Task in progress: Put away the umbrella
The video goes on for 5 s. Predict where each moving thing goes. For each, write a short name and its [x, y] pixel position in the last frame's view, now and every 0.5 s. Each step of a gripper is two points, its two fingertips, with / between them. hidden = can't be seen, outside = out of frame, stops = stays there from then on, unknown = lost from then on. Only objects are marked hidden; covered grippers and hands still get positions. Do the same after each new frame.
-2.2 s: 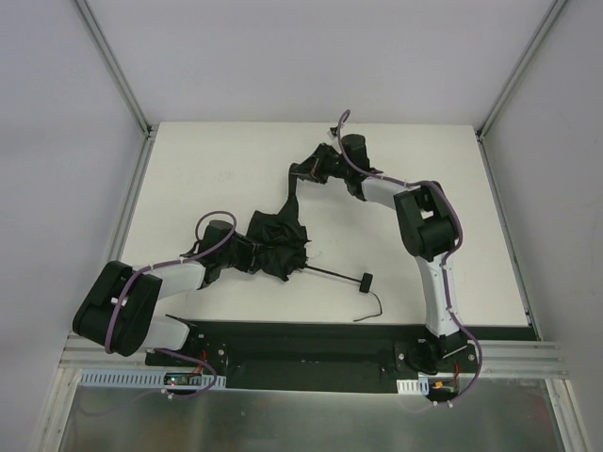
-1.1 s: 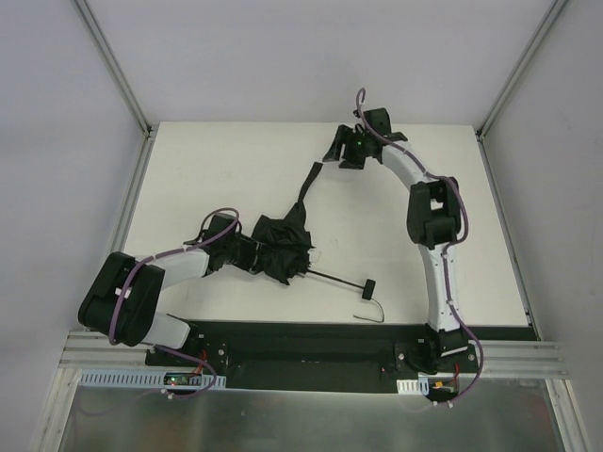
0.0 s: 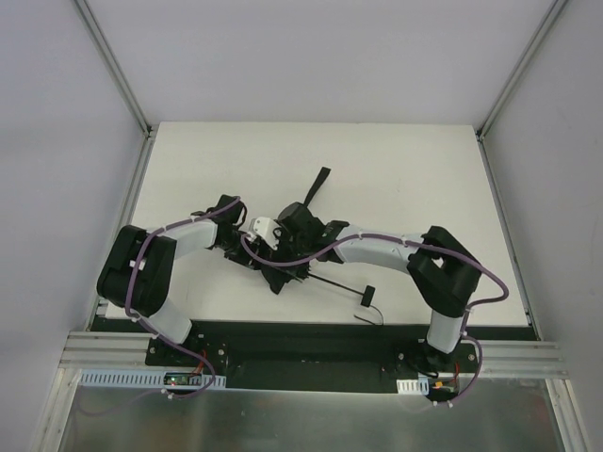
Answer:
robot's left gripper: [269, 269]/[273, 259] [266, 268]/[270, 258] [247, 257]/[260, 229] [255, 266]/[267, 238] [271, 256]/[278, 238] [273, 254]/[276, 246] [273, 255]/[277, 247] [274, 256]/[278, 248] [271, 255]/[276, 245] [254, 263]/[271, 238] [256, 261]/[271, 237]
robot's right gripper: [278, 268]/[282, 247] [275, 266]/[278, 259] [273, 260]/[275, 254] [270, 257]/[273, 255] [274, 254]/[276, 255] [277, 251]/[281, 253] [290, 246]/[304, 234] [281, 260]/[290, 240] [281, 254]/[285, 246] [274, 258]/[279, 253] [274, 256]/[279, 257]

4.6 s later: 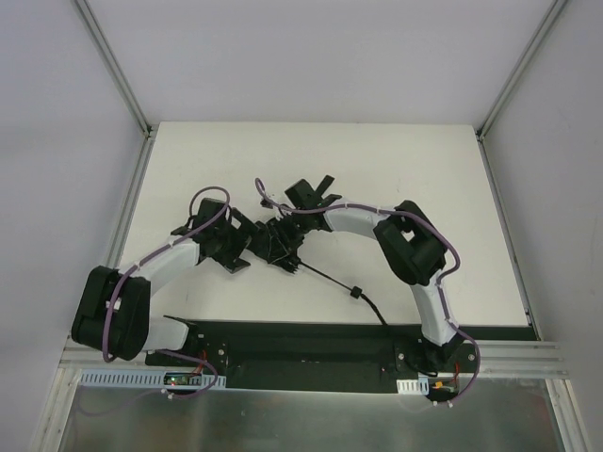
black folding umbrella: [288, 248] [291, 247] [293, 246] [296, 246] [296, 249] [296, 250] [296, 254] [296, 257] stops
robot's left gripper: [251, 261]/[267, 236] [262, 258]/[275, 236] [274, 245]/[276, 241] [273, 251]/[278, 244] [273, 254]/[277, 246] [264, 261]/[279, 242] [266, 261]/[280, 243] [274, 255]/[278, 249] [275, 256]/[280, 249] [275, 259]/[279, 251] [264, 265]/[279, 243]
robot's right gripper: [272, 260]/[276, 256] [274, 254]/[279, 256] [277, 252]/[281, 255] [289, 243]/[306, 233] [279, 264]/[291, 245] [284, 255]/[289, 249] [282, 261]/[286, 259] [282, 260]/[287, 261] [285, 260]/[302, 241] [281, 265]/[294, 244] [282, 259]/[287, 252]

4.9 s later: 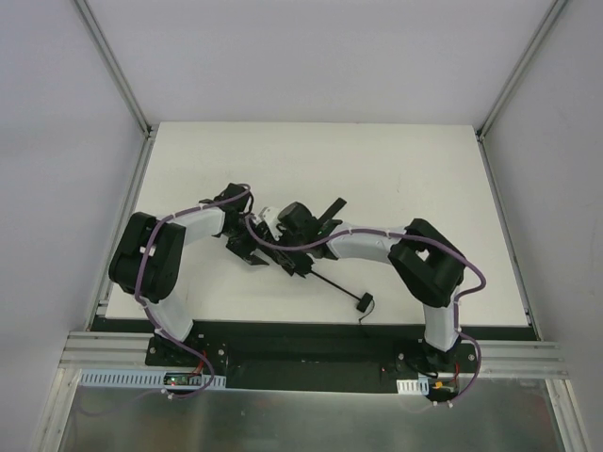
robot's left gripper: [267, 263]/[279, 245] [264, 264]/[280, 240] [279, 257]/[283, 250] [277, 261]/[282, 253] [277, 264]/[282, 256] [268, 266]/[283, 245] [274, 260]/[278, 254] [273, 265]/[278, 256] [271, 269]/[276, 260] [265, 271]/[278, 251] [273, 261]/[276, 255]
robot's right gripper: [283, 259]/[287, 252] [279, 260]/[283, 257] [280, 259]/[285, 260] [287, 255]/[300, 243] [286, 267]/[294, 254] [286, 261]/[291, 255] [284, 267]/[288, 266] [287, 264]/[302, 253] [287, 271]/[291, 265] [283, 268]/[287, 262] [282, 271]/[286, 270]

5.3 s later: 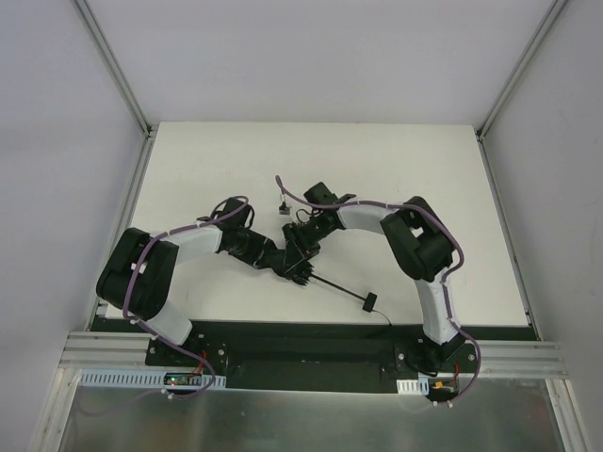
black folding umbrella: [295, 266] [294, 268] [294, 265] [294, 265] [294, 269] [294, 270] [295, 272] [292, 270] [294, 261] [288, 213] [286, 190]
robot's left gripper: [272, 266]/[277, 257] [270, 272]/[274, 263] [270, 271]/[275, 262] [267, 271]/[279, 252] [272, 267]/[277, 260] [272, 268]/[277, 260] [271, 272]/[276, 264] [270, 270]/[275, 261] [269, 250]/[273, 241] [269, 207]/[271, 197] [271, 173]/[271, 161]
robot's right gripper: [285, 269]/[292, 267] [282, 280]/[295, 261] [284, 274]/[288, 266] [280, 271]/[285, 269] [280, 271]/[288, 273] [294, 266]/[308, 260] [279, 262]/[295, 250] [290, 259]/[308, 252] [290, 254]/[309, 248] [342, 181]/[364, 192] [368, 215]/[389, 217]

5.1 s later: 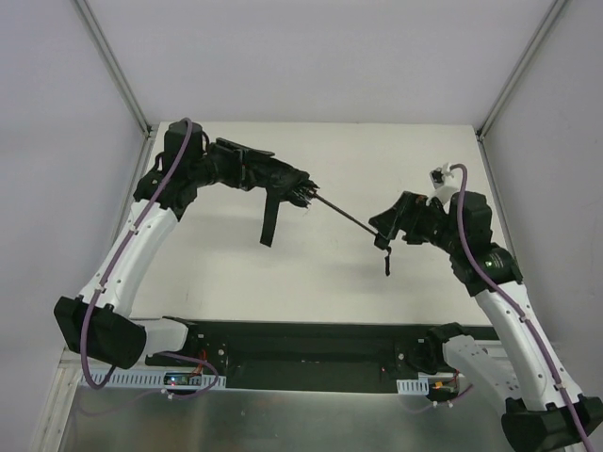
black folding umbrella: [286, 187] [282, 179] [277, 168] [278, 156] [278, 145] [277, 144] [276, 145] [274, 155] [269, 167] [269, 168] [266, 162]
robot's left gripper: [271, 166]/[271, 153] [261, 167]/[260, 154] [252, 165]/[251, 152] [255, 150]/[253, 137] [254, 143]/[252, 130] [253, 143]/[251, 129] [253, 142]/[250, 128] [251, 144]/[250, 131] [245, 160]/[246, 147] [242, 147]/[245, 136] [237, 140]/[241, 132]
robot's right gripper: [372, 220]/[396, 222] [376, 193]/[407, 186] [432, 193]/[475, 193] [294, 215]/[325, 191] [258, 175]/[295, 162] [269, 173]/[283, 169] [275, 186]/[275, 186] [254, 197]/[254, 197] [270, 147]/[271, 147] [289, 139]/[289, 140] [298, 159]/[298, 160]

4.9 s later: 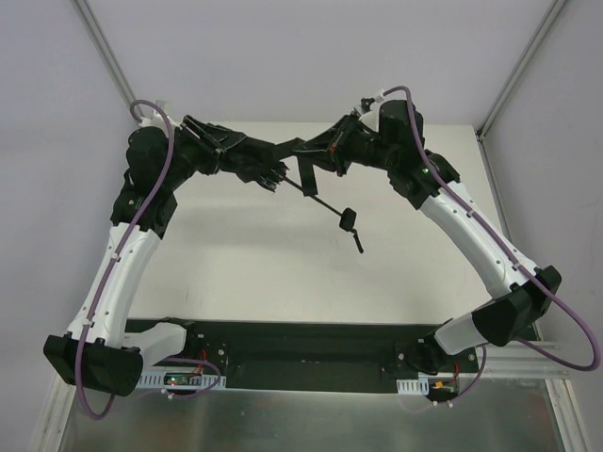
black folding umbrella: [269, 167] [255, 151] [241, 107] [235, 106] [226, 108] [227, 110] [241, 111] [248, 111] [251, 110] [253, 109] [256, 115]
robot's left gripper: [239, 142]/[243, 134] [223, 126]/[227, 118] [201, 84]/[203, 73] [197, 80]/[203, 70] [189, 74]/[198, 66] [188, 87]/[195, 77] [211, 102]/[211, 89] [217, 96]/[213, 82] [222, 103]/[218, 89] [226, 101]/[221, 88] [232, 103]/[227, 91]
robot's right gripper: [295, 149]/[295, 150] [293, 175]/[293, 175] [268, 160]/[271, 163] [254, 156]/[283, 147] [227, 138]/[260, 124] [233, 136]/[233, 136] [229, 123]/[229, 123] [226, 141]/[226, 141] [247, 138]/[252, 138] [273, 160]/[302, 153] [426, 166]/[452, 182]

